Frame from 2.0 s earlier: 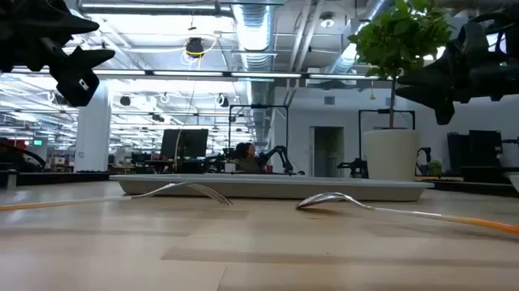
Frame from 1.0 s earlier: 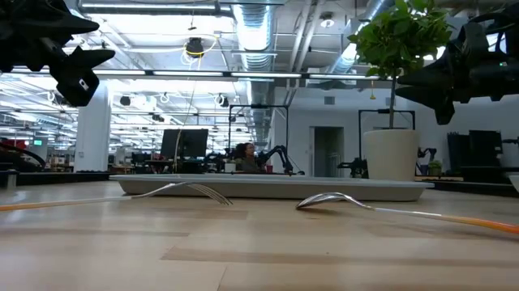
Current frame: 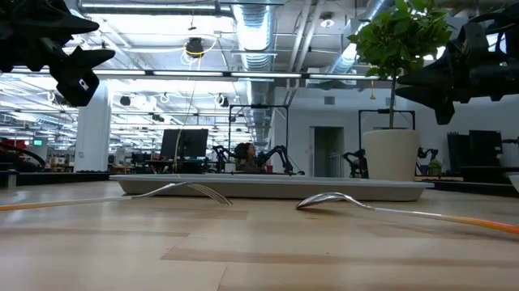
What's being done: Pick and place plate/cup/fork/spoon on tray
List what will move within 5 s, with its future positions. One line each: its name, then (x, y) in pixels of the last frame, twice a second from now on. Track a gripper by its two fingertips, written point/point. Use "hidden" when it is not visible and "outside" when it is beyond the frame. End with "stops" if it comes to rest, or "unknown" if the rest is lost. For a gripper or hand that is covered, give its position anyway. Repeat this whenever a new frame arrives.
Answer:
robot's left gripper: (111, 52)/(95, 28) (115, 54)/(102, 31) (124, 70)/(126, 51) (123, 74)/(125, 55) (126, 87)/(129, 68) (125, 80)/(127, 61) outside outside outside outside outside

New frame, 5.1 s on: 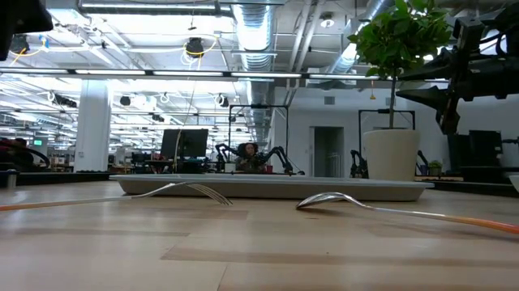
teal cup: hidden hidden hidden hidden hidden (153, 106) (168, 124) (183, 141) (195, 155) stops
robot's left gripper: outside outside outside outside (72, 81)/(72, 81) (142, 99)/(142, 99) (163, 111)/(163, 111) (187, 126)/(187, 126) (186, 144)/(186, 144) (188, 151)/(188, 151) (187, 148)/(187, 148)
robot's right gripper: (397, 82)/(396, 99) (397, 82)/(396, 99) (397, 82)/(396, 99) (397, 82)/(396, 99) (397, 82)/(396, 99) (397, 83)/(396, 99) (394, 96)/(395, 112) stops

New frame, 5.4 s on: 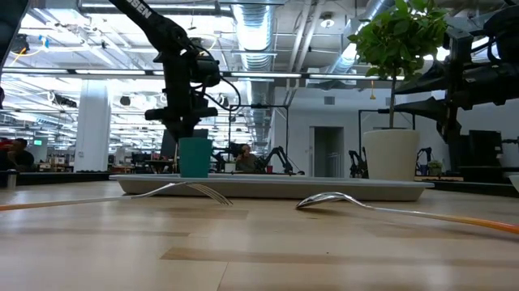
robot's left gripper: (184, 148)/(187, 148) (186, 147)/(197, 147) (188, 147)/(200, 146) (192, 128)/(204, 127) (208, 89)/(219, 85) (240, 46)/(251, 32) (240, 28)/(253, 9) (225, 18)/(238, 1) (187, 6)/outside (153, 67)/(167, 53) (125, 126)/(137, 115)
robot's right gripper: (394, 97)/(395, 113) (394, 97)/(395, 113) (394, 97)/(395, 113) (394, 97)/(395, 113) (394, 97)/(395, 113) (396, 99)/(397, 116) (442, 84)/(442, 102) outside outside (517, 163)/(512, 169) (503, 155)/(500, 163)

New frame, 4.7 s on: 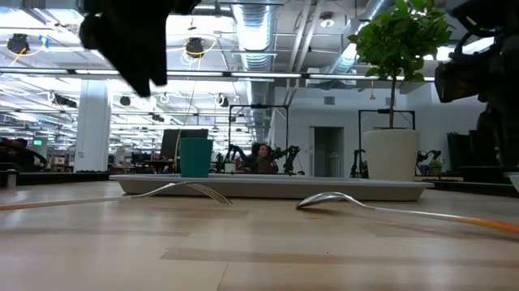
fork with orange handle: (110, 198) (110, 198) (106, 180) (103, 162) (99, 145) hidden hidden (246, 3) (285, 99) (319, 138) (332, 158)
robot's left gripper: (146, 99)/(160, 89) (109, 145)/(119, 135) (86, 218)/(88, 227) (74, 219)/(74, 220) (93, 155)/(93, 155) outside outside (263, 5)/(263, 3) (289, 101)/(289, 100) (325, 141)/(326, 140) (332, 164)/(334, 161)
robot's right gripper: (511, 160)/(507, 167) (502, 155)/(500, 163) (501, 157)/(498, 165) (501, 157)/(498, 165) (478, 106)/(475, 124) outside outside outside outside outside outside

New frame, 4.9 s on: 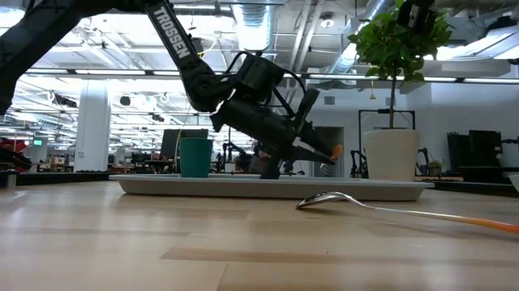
fork with orange handle: (332, 158) hidden hidden hidden hidden hidden hidden hidden hidden hidden (350, 181)
robot's left gripper: (335, 161)/(335, 159) (334, 161)/(340, 145) (345, 110)/(349, 87) (284, 27)/(292, 1) (215, 9)/outside (191, 19)/outside (188, 22)/(200, 1) (189, 23)/(200, 2) (188, 25)/(200, 5) (186, 29)/(198, 10) (186, 29)/(198, 10)
robot's right gripper: outside outside/(380, 8) (392, 61)/(396, 71) (371, 126)/(370, 127) (368, 172)/(364, 170) (347, 162)/(342, 160) (355, 178)/(349, 176) (352, 167)/(347, 164) (359, 177)/(348, 172) (359, 180)/(354, 178) (355, 180)/(354, 179)

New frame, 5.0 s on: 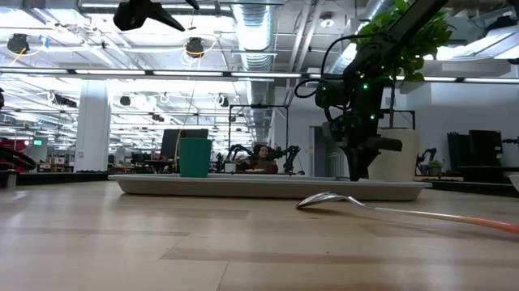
fork with orange handle: (350, 181) (350, 181) (350, 181) (347, 174) (339, 148) (354, 153) (343, 164) (333, 174) (327, 180) stops
robot's right gripper: (355, 180)/(354, 179) (357, 180)/(351, 178) (358, 185)/(352, 183) (355, 183)/(355, 182) (348, 130)/(347, 130) (358, 144)/(358, 144) (343, 159)/(343, 159) (334, 161)/(326, 161) (321, 142)/(316, 145) (322, 148)/(328, 154) (330, 165)/(335, 169)

